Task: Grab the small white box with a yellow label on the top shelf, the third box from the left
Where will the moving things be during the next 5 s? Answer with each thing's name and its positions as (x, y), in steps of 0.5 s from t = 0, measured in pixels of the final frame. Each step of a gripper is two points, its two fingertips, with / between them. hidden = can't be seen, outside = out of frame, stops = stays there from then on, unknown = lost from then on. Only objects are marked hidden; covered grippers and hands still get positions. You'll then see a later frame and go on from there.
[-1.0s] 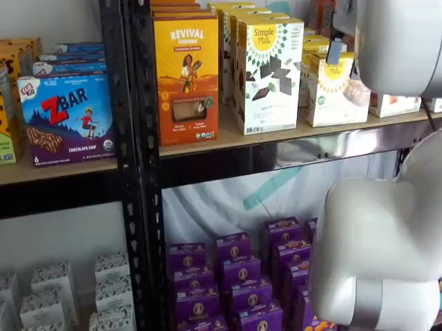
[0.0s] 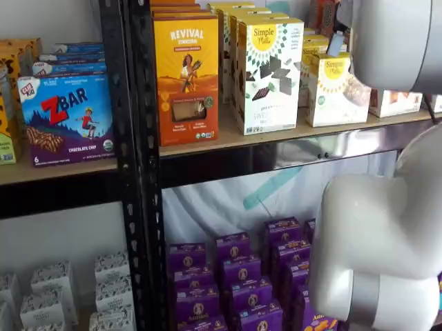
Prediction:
robot gripper: (331, 55)/(354, 74) (328, 52)/(350, 71) (325, 49)/(345, 67) (326, 51)/(345, 69) (326, 56)/(346, 73) (324, 58)/(344, 76) (324, 60)/(343, 78) (324, 62)/(343, 80) (324, 65)/(343, 82) (327, 68)/(340, 83) (328, 71)/(339, 82)

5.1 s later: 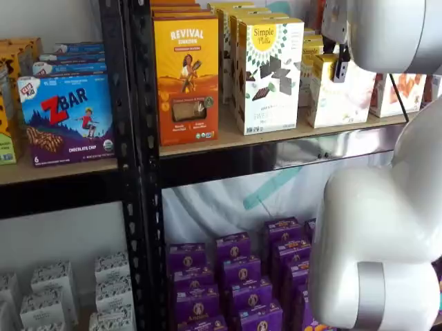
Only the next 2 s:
small white box with yellow label: (341, 90) (342, 91) (347, 92) (357, 100) (363, 109)
robot gripper: (329, 72)/(338, 82) (329, 72)/(337, 81) (335, 73)/(343, 82) (345, 79)/(353, 89) (351, 85)/(359, 95)

